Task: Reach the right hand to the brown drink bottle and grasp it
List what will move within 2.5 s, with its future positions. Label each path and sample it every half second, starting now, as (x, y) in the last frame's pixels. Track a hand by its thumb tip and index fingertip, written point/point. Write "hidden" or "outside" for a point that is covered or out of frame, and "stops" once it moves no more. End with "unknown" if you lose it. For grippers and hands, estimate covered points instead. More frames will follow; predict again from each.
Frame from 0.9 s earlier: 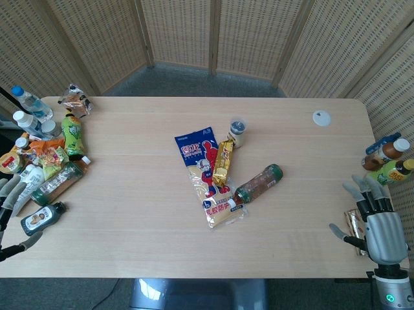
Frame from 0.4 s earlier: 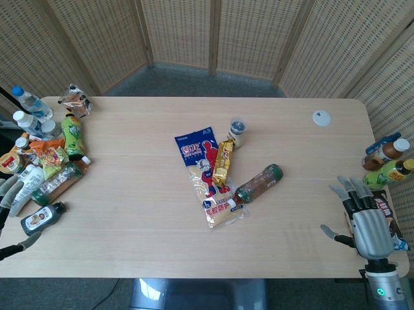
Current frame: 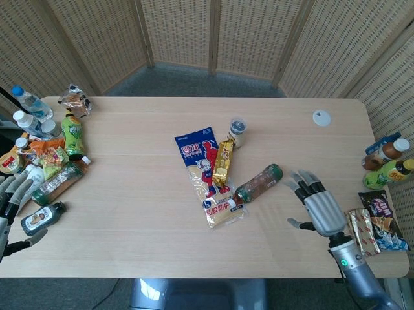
left hand: (47, 229)/(32, 180) (43, 227)/(27, 178) (41, 223)/(26, 172) (40, 222)/(24, 172) (41, 223)/(25, 173) (44, 227)/(30, 176)
right hand: (288, 220)/(283, 181) (267, 209)/(255, 176) (263, 200)/(252, 170) (263, 197)/(254, 172) (270, 194)/(264, 175) (274, 189)/(265, 170)

